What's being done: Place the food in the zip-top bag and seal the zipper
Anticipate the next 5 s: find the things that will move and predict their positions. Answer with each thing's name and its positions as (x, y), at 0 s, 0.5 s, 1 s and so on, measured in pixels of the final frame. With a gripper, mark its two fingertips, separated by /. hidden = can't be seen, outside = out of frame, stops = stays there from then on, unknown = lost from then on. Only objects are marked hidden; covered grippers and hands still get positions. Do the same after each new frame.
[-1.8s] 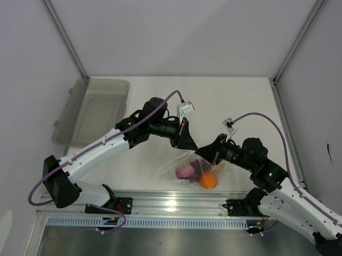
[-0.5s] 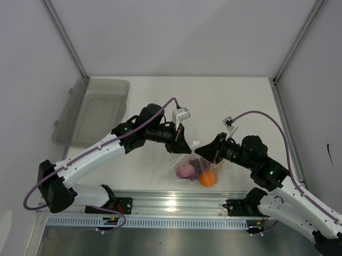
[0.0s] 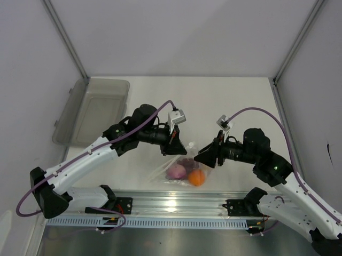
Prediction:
clear zip-top bag: (182, 167) (183, 172) (181, 171) (186, 171) (190, 170) (188, 173) (187, 171) (184, 171) (184, 170) (188, 164) (188, 165)
orange: (197, 178) (196, 181) (192, 180) (197, 180) (200, 180) (197, 185) (197, 182) (193, 182) (193, 181) (201, 175) (197, 178)
bunch of purple grapes: (185, 167) (185, 170) (182, 169) (188, 169) (192, 170) (190, 172) (189, 170) (186, 169) (186, 169) (193, 163) (189, 165)
small beige food item: (205, 167) (205, 169) (201, 168) (208, 169) (211, 171) (209, 175) (209, 171) (206, 172) (206, 171) (212, 165) (209, 168)
robot's left gripper: (187, 152)/(187, 152) (186, 156)/(186, 156) (186, 157)/(186, 157) (186, 156)/(186, 158) (190, 146)/(192, 152) (193, 145)/(194, 149) (193, 145)/(194, 150) (193, 147)/(193, 148) (192, 147)/(192, 147) (192, 146)/(192, 146) (189, 148)/(189, 148)
robot's right gripper: (194, 157)/(198, 152) (191, 157)/(193, 150) (189, 155)/(189, 154) (188, 154)/(188, 154) (190, 157)/(190, 157) (189, 156)/(189, 156) (189, 154)/(189, 154) (188, 153)/(188, 153) (188, 151)/(188, 151) (192, 146)/(192, 146) (195, 145)/(195, 145)

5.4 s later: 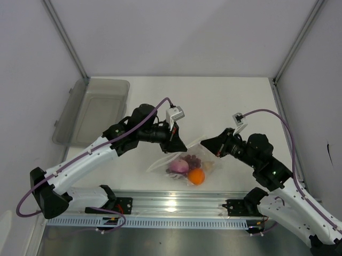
clear zip-top bag: (188, 164) (193, 160) (198, 157) (202, 154) (205, 154) (206, 154) (209, 152) (210, 151) (215, 140) (219, 133) (219, 133)
orange: (196, 177) (198, 173) (201, 171) (203, 169) (204, 169) (206, 169) (209, 172) (211, 171) (216, 159) (220, 149) (220, 149)
red onion: (179, 167) (184, 163) (189, 159) (194, 156) (196, 155) (197, 155) (202, 148) (202, 146) (205, 136) (209, 127) (209, 127)
bunch of purple grapes: (186, 164) (188, 163) (189, 162) (191, 161) (192, 161) (193, 161) (206, 158) (207, 157) (210, 148) (213, 140) (213, 140)
small beige food item: (207, 166) (209, 163) (210, 160) (212, 158) (214, 159) (215, 159) (225, 171) (227, 170) (233, 157) (235, 149) (235, 149)
robot's left gripper: (187, 149)/(187, 149) (185, 151)/(185, 151) (182, 152)/(182, 152) (178, 155)/(178, 155) (176, 154)/(176, 154) (175, 153)/(177, 155) (170, 148)/(177, 155) (167, 144)/(176, 152) (168, 147)/(176, 155) (167, 149)/(175, 158) (166, 148)/(176, 158)
robot's right gripper: (202, 141)/(202, 141) (209, 137)/(209, 137) (218, 132)/(218, 132) (224, 130)/(224, 130) (227, 130)/(227, 130) (227, 130)/(227, 130) (227, 130)/(227, 130) (228, 129)/(228, 129) (232, 115)/(232, 115) (235, 108)/(236, 108) (232, 106)/(242, 109)

